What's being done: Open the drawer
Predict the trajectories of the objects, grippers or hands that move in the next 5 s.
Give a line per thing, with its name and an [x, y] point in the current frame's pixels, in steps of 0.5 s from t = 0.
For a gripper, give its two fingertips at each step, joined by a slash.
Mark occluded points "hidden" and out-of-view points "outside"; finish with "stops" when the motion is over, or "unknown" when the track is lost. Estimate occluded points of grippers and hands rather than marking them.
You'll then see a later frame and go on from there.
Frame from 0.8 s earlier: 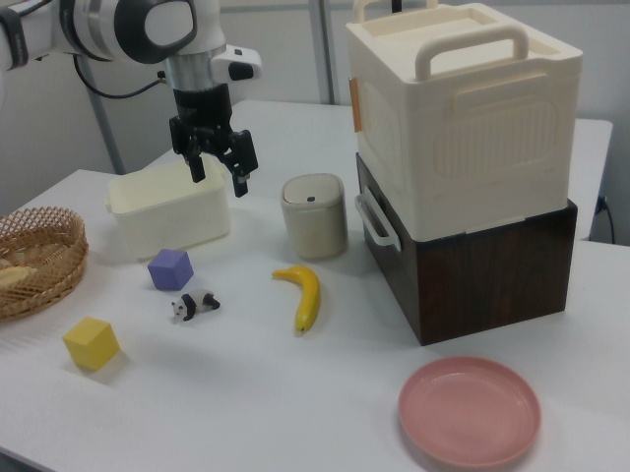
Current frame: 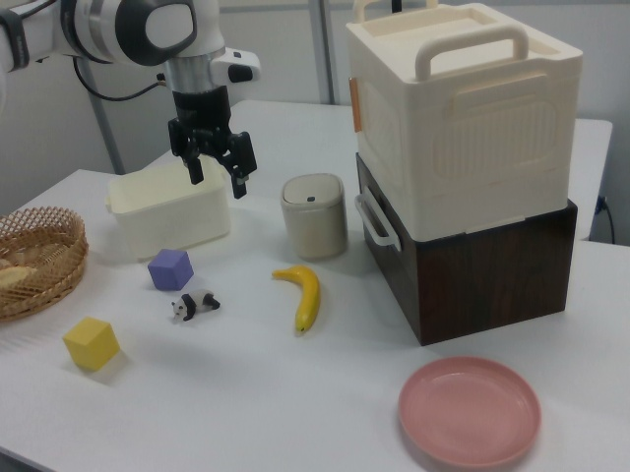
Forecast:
wooden drawer with white handle: [443, 214] [443, 214] [443, 214] [443, 214] [443, 214] [443, 214] [441, 215] [431, 217] [420, 220] [405, 223] [382, 228]
small beige lidded bin: [315, 216] [315, 216] [315, 216] [315, 216] [315, 216] [315, 216] [314, 216] [311, 217] [308, 217] [300, 218] [282, 218]
gripper: [241, 196]/[201, 184] [241, 196]/[201, 184] [257, 194]/[210, 189] [297, 179]/[245, 190] [333, 182]/[288, 201] [376, 206]/[337, 226] [371, 219]/[351, 231] [369, 221]/[363, 225] [365, 222]/[359, 225] [319, 229]/[313, 231] [269, 217]/[266, 218]

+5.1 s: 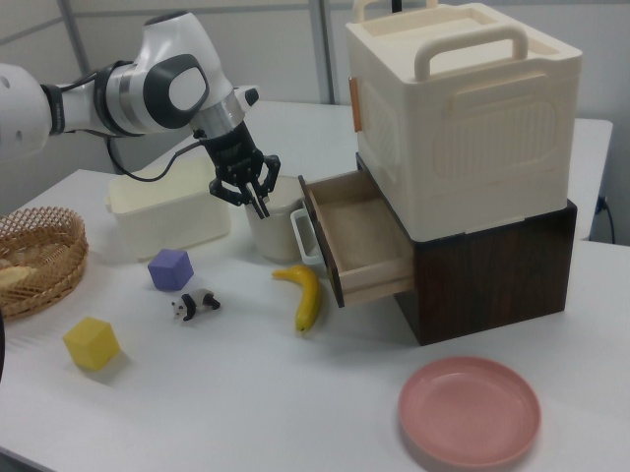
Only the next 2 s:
gripper: [268, 216]/[265, 217] [280, 217]/[260, 224] [247, 212]/[207, 212] [232, 201]/[200, 190] [244, 201]/[208, 191]

